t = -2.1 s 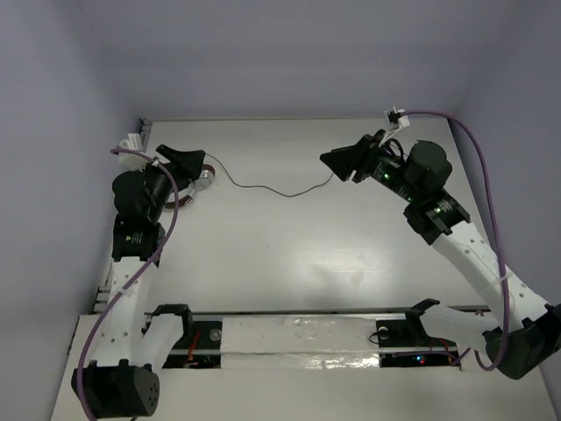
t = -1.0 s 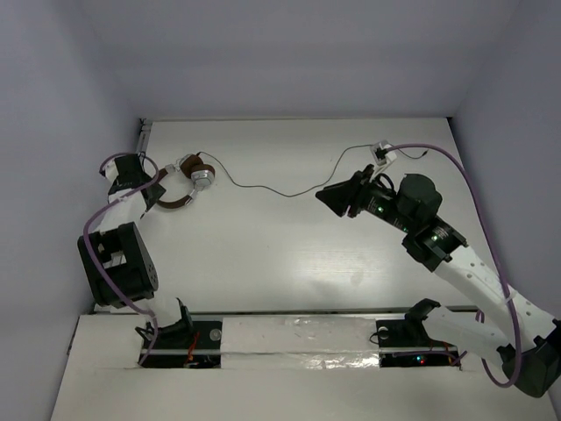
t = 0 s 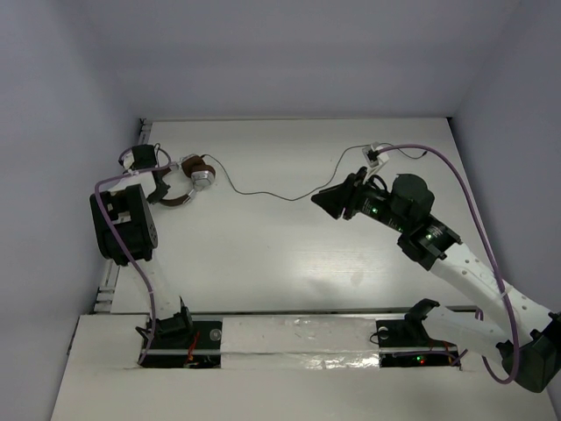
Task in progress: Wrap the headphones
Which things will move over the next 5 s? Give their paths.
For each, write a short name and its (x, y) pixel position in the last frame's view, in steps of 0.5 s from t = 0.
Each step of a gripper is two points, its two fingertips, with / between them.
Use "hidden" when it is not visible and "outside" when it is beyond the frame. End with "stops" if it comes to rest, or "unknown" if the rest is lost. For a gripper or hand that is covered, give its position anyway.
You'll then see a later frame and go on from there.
brown and silver wired headphones: (186, 180) (217, 162) (245, 132) (253, 127) (249, 112) (235, 91) (234, 98) (240, 138) (255, 156) (279, 175) (285, 188)
robot's left gripper: (158, 201)/(161, 199) (185, 169)/(188, 168) (214, 130)/(216, 129) (223, 118)/(226, 118) (225, 100)/(228, 99) (206, 73)/(208, 73) (205, 106)/(207, 104) (221, 155)/(222, 153) (228, 165)/(230, 163) (250, 183)/(252, 182) (250, 186)/(253, 185)
robot's right gripper: (311, 197)/(317, 193) (304, 199)/(304, 199) (299, 189)/(314, 177) (293, 198)/(307, 186) (295, 191)/(308, 182) (300, 193)/(310, 187) (306, 192)/(306, 192) (285, 220)/(285, 220) (267, 237)/(267, 237) (269, 214)/(269, 214) (298, 192)/(298, 192)

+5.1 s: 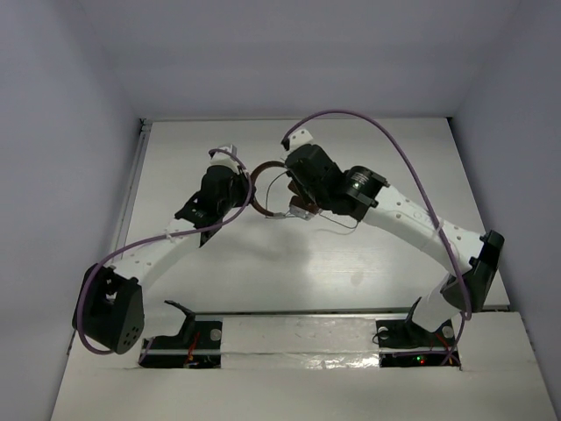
brown and silver wired headphones: (287, 191) (295, 207) (294, 203) (290, 193) (290, 183) (286, 171) (277, 152) (268, 136) (255, 130) (256, 146) (267, 166)
robot's left gripper: (252, 188)/(255, 187) (270, 200)/(273, 200) (267, 190)/(270, 190) (267, 187)/(269, 187) (270, 175)/(272, 175) (264, 153)/(265, 153) (251, 133)/(253, 133) (239, 118)/(241, 118) (227, 135)/(228, 133) (214, 152)/(216, 150) (233, 174)/(236, 173)
robot's right gripper: (308, 183)/(308, 183) (323, 159)/(323, 159) (334, 166)/(334, 166) (331, 178)/(331, 178) (298, 191)/(303, 189) (279, 197)/(287, 192) (278, 210)/(285, 205) (286, 217)/(290, 215) (275, 240)/(275, 240) (264, 262)/(264, 262) (271, 249)/(271, 249)

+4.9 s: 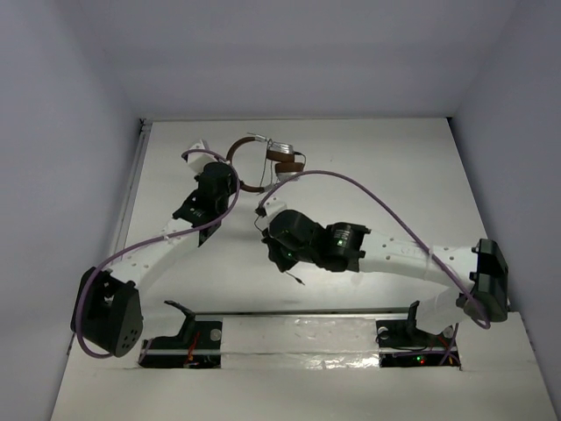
brown and silver wired headphones: (266, 164) (277, 180) (290, 197) (299, 210) (305, 217) (303, 211) (300, 203) (295, 195) (290, 185) (283, 171) (277, 167)
robot's left gripper: (231, 172)/(233, 170) (242, 183)/(244, 182) (262, 197)/(265, 196) (271, 199)/(274, 199) (279, 199)/(282, 200) (279, 189)/(281, 190) (275, 184)/(277, 185) (277, 180)/(278, 181) (267, 172)/(269, 172) (252, 165)/(254, 164) (246, 171)/(248, 169)
robot's right gripper: (269, 256)/(269, 256) (283, 224)/(283, 224) (297, 190)/(297, 190) (320, 170)/(320, 170) (342, 171)/(342, 171) (332, 180)/(332, 180) (325, 181)/(325, 181) (317, 191)/(317, 191) (307, 200)/(307, 200) (295, 213)/(295, 213) (285, 212)/(285, 212)

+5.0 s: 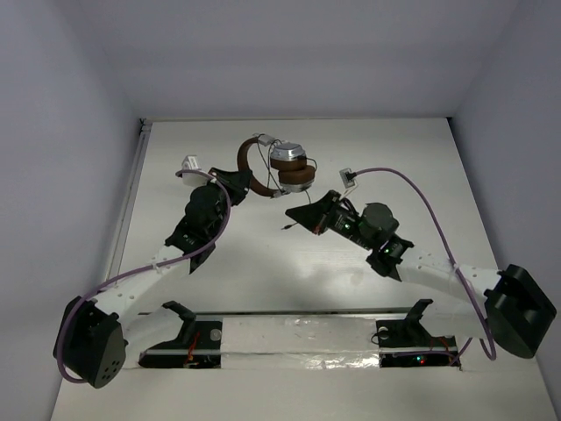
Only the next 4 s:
brown and silver wired headphones: (277, 167) (277, 168) (279, 174) (286, 181) (300, 186) (311, 185) (315, 176) stops
robot's left gripper: (246, 171)/(248, 169) (246, 175)/(247, 173) (247, 180)/(249, 178) (253, 192)/(256, 190) (270, 195)/(272, 193) (281, 191)/(283, 190) (277, 184)/(289, 179) (251, 170)/(273, 160) (215, 181)/(239, 173)
robot's right gripper: (285, 212)/(285, 212) (283, 213)/(283, 213) (283, 203)/(283, 203) (272, 217)/(272, 219) (284, 204)/(288, 207) (345, 182)/(345, 182) (348, 189)/(356, 189) (384, 185)/(384, 185) (416, 185)/(428, 190)

